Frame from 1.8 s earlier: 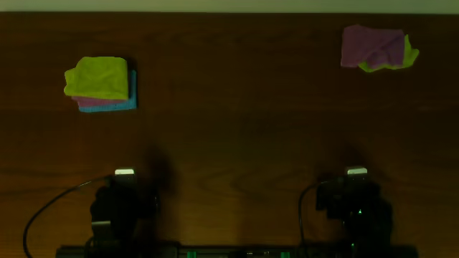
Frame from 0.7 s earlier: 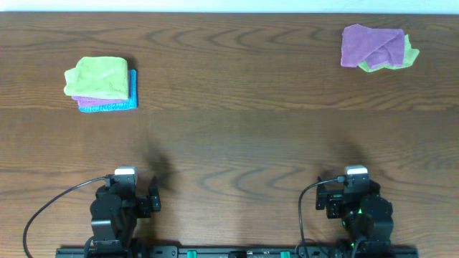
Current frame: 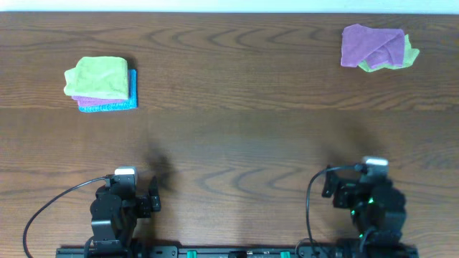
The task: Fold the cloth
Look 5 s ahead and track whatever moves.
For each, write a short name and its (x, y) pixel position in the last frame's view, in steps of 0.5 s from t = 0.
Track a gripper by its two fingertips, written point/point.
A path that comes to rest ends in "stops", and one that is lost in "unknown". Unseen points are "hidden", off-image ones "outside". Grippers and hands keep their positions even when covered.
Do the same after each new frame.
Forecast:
purple cloth: (372, 47) (372, 47) (372, 47) (372, 47) (372, 47) (370, 46) (367, 45) (371, 50) (369, 60) (342, 93) (284, 109)
robot's right gripper: (329, 167)/(367, 170) (375, 94)/(416, 109) (387, 53)/(420, 70) (388, 34)/(419, 52) (380, 27)/(405, 45) (372, 35)/(392, 52) (376, 42)/(377, 43) (387, 33)/(387, 33) (374, 50)/(374, 50) (348, 79)/(348, 79) (287, 106)/(292, 105)

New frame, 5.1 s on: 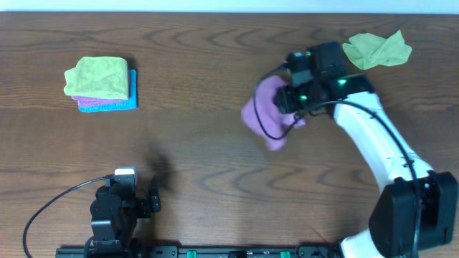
purple cloth: (271, 112) (269, 112) (268, 112) (268, 112) (268, 112) (277, 121) (288, 133) (298, 144) (302, 151) (305, 157) (305, 157)
robot's right gripper: (269, 98)/(290, 91) (274, 103)/(307, 98) (292, 114)/(317, 116) (292, 113)/(315, 115) (295, 115)/(299, 116) (297, 119)/(297, 119) (320, 129)/(320, 129) (351, 152)/(361, 156) (336, 143)/(368, 151) (319, 112)/(344, 114) (342, 117)/(363, 121)

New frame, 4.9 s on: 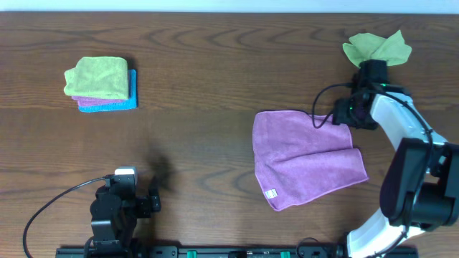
purple cloth: (305, 157) (305, 157) (305, 157) (308, 149) (311, 139) (314, 130) stops
robot's left gripper: (119, 181)/(153, 179) (119, 181)/(153, 179) (119, 181)/(153, 179) (119, 181)/(153, 179) (119, 181)/(153, 179) (119, 181)/(153, 179) (132, 170)/(164, 167) (163, 119)/(196, 120) (212, 105)/(241, 105) (236, 102)/(256, 88) (248, 96)/(267, 79)
robot's right gripper: (337, 118)/(359, 121) (341, 115)/(360, 120) (334, 118)/(346, 121) (334, 114)/(334, 114) (336, 75)/(336, 75) (332, 76)/(350, 82) (333, 62)/(365, 71) (348, 85)/(381, 92) (351, 110)/(384, 117) (346, 119)/(378, 126) (345, 118)/(377, 126)

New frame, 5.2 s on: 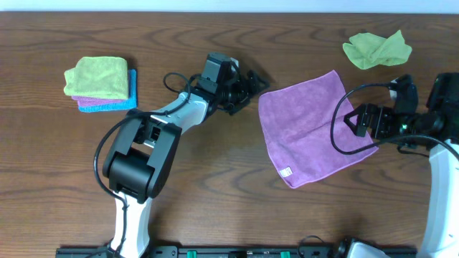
purple cloth: (314, 130) (314, 130) (314, 130) (315, 130) (284, 113) (267, 104) (264, 103) (264, 103) (264, 103) (264, 104) (264, 110)
robot's left gripper: (249, 101)/(269, 85) (258, 107)/(275, 94) (261, 109)/(279, 98) (265, 108)/(267, 107) (235, 90)/(235, 89) (205, 80)/(220, 62) (206, 86)/(221, 69) (209, 109)/(227, 96) (217, 117)/(237, 107) (218, 120)/(238, 110) (210, 116)/(232, 106)
robot's right gripper: (345, 118)/(377, 126) (344, 118)/(376, 125) (344, 118)/(375, 125) (344, 119)/(375, 126) (336, 132)/(366, 141) (319, 133)/(348, 139) (317, 129)/(344, 138) (314, 118)/(335, 129) (309, 112)/(325, 121) (310, 125)/(310, 125) (310, 143)/(310, 143)

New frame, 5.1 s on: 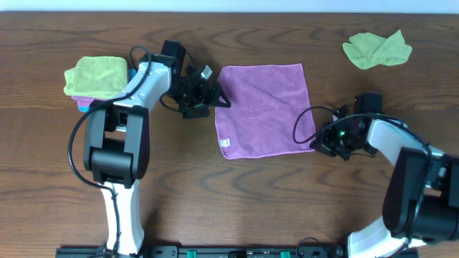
purple cloth: (264, 112) (271, 121) stops
robot's left gripper: (208, 115)/(229, 107) (202, 116)/(224, 107) (201, 118)/(223, 109) (180, 103)/(209, 97) (176, 167)/(199, 154) (180, 171)/(195, 148) (193, 158)/(205, 133) (215, 167)/(231, 146) (221, 168)/(238, 149) (222, 167)/(241, 149) (228, 163)/(246, 143)
robot's right gripper: (312, 147)/(312, 147) (319, 158)/(319, 158) (314, 148)/(333, 160) (331, 146)/(361, 159) (338, 151)/(368, 164) (337, 151)/(364, 167) (329, 138)/(350, 156) (321, 149)/(341, 165) (318, 152)/(337, 168) (319, 149)/(335, 165) (314, 143)/(329, 158)

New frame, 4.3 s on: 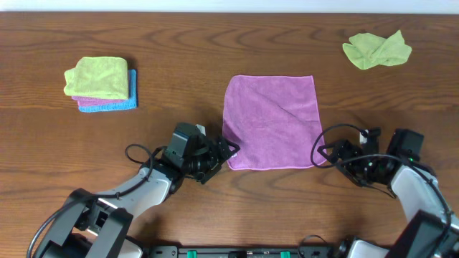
purple cloth: (273, 123) (273, 123) (273, 123) (273, 122) (272, 122) (271, 122) (270, 128) (271, 134) (272, 128) (273, 119) (273, 117)
robot's left gripper: (221, 166)/(239, 148) (224, 166)/(242, 147) (232, 161)/(246, 144) (237, 161)/(243, 154) (239, 160)/(239, 160) (229, 153)/(230, 153) (230, 164)/(231, 164) (228, 165)/(229, 164) (227, 148)/(227, 148) (228, 131)/(228, 131) (234, 110)/(234, 110)
robot's right gripper: (320, 149)/(337, 165) (318, 144)/(333, 160) (313, 142)/(327, 156) (313, 145)/(321, 155) (317, 155)/(317, 155) (315, 159)/(315, 159) (314, 164)/(314, 164) (316, 157)/(316, 157) (321, 140)/(321, 140) (323, 125)/(323, 125) (322, 118)/(322, 118)

